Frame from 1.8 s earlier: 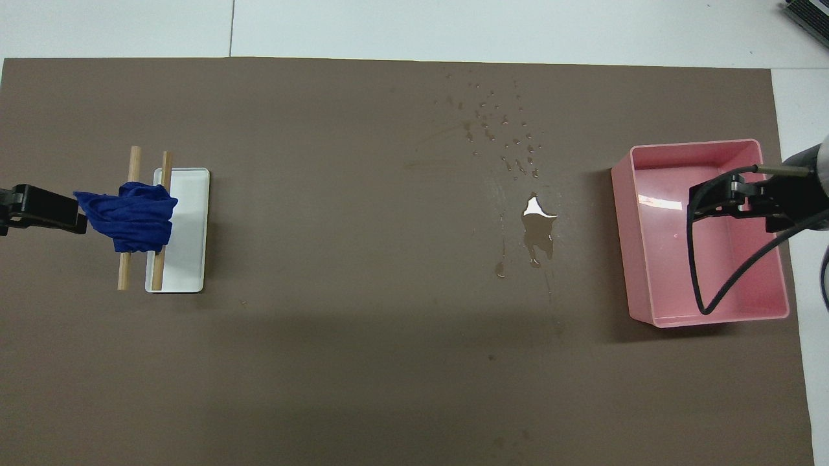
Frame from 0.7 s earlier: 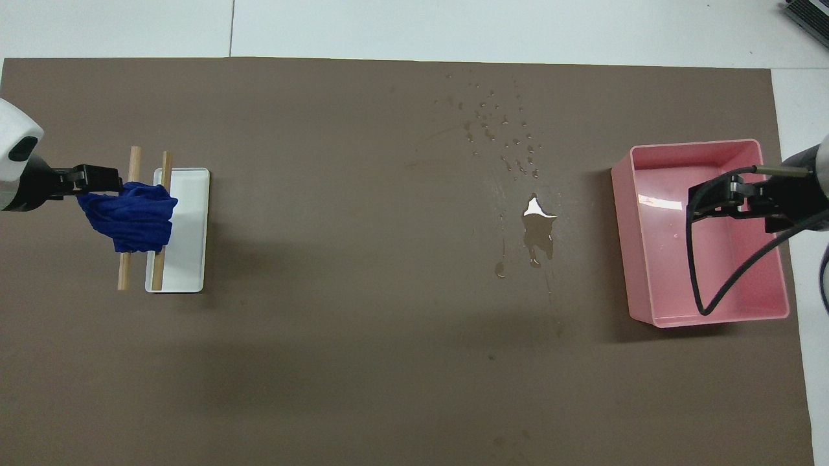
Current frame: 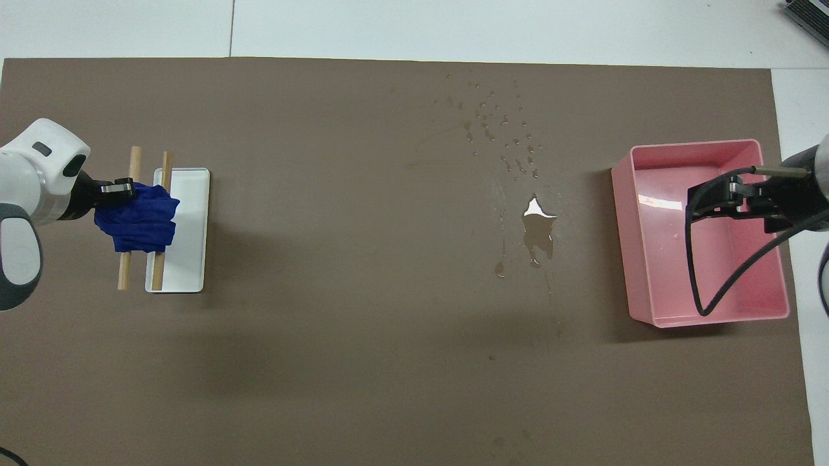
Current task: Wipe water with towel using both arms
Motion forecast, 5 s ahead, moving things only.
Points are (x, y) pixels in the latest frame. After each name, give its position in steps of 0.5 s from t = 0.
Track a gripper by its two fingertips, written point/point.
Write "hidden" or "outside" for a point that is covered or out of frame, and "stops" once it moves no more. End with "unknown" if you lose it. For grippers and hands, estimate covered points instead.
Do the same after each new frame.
blue towel: (137, 219) (134, 223) (159, 231) (217, 214) (278, 168) (351, 152) (387, 161) (392, 168) (393, 168) (415, 168) (467, 203)
robot's left gripper: (129, 193)/(115, 196) (119, 199)/(113, 200) (121, 209)/(115, 211) (200, 204)/(198, 209) (264, 159)/(265, 165) (326, 143)/(327, 150) (391, 157)/(392, 164) (397, 171)/(398, 179) (394, 174)/(395, 182) (386, 158)/(392, 199) (317, 140)/(295, 206)
robot's right gripper: (766, 224)/(691, 215) (765, 225)/(690, 216) (762, 225)/(688, 216) (733, 228)/(660, 217) (616, 226)/(560, 184) (485, 201)/(453, 137) (418, 191)/(387, 128) (411, 199)/(377, 137) (402, 178)/(388, 153) (417, 173)/(407, 153) (484, 191)/(472, 174)

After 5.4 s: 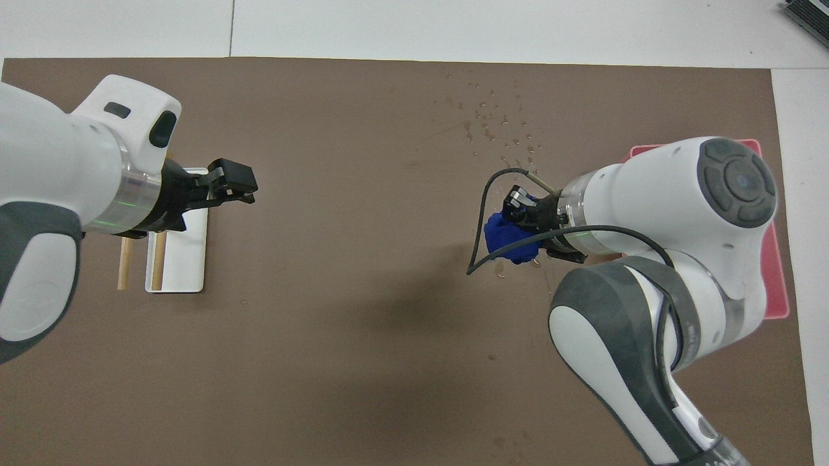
blue towel: (512, 238) (547, 266) (553, 266) (546, 252) (529, 220) (509, 175) (493, 139) (494, 126) (507, 148) (517, 197) (524, 262)
robot's left gripper: (245, 194)/(182, 220) (127, 209)/(52, 213) (113, 216)/(37, 214) (125, 215)/(52, 215) (106, 217)/(32, 219) (107, 205)/(33, 207) stops
robot's right gripper: (524, 238)/(510, 227) (554, 273)/(541, 265) (563, 262)/(551, 255) (557, 252)/(545, 246) (532, 222)/(521, 216) (512, 173)/(501, 167) (496, 134)/(484, 130) (497, 122)/(485, 118) (521, 131)/(510, 126) (537, 200)/(524, 196) (546, 273)/(533, 271)

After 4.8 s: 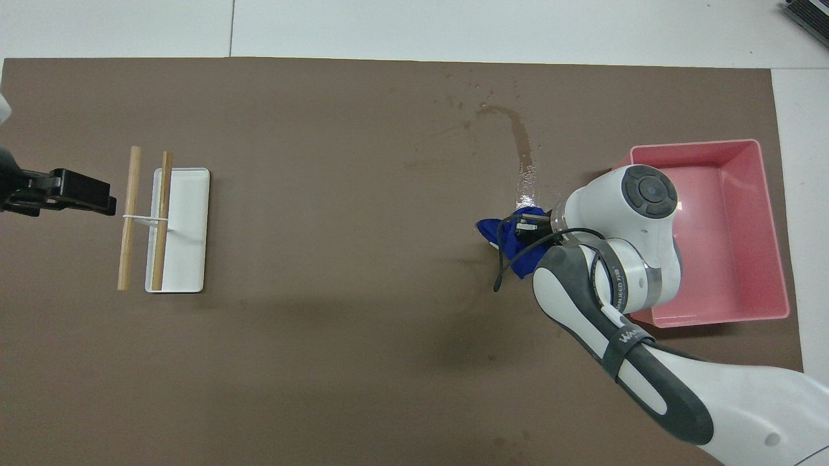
blue towel: (518, 241) (537, 301) (624, 287) (693, 276) (687, 278) (676, 279) stops
robot's right gripper: (538, 245)/(524, 243) (561, 307)/(546, 306) (629, 286)/(612, 283) (718, 278)/(700, 276) (701, 274)/(685, 272) (695, 278)/(668, 275) (747, 253)/(691, 251) (767, 210)/(697, 204) (761, 206)/(686, 196) (761, 219)/(686, 210) (767, 225)/(691, 216)

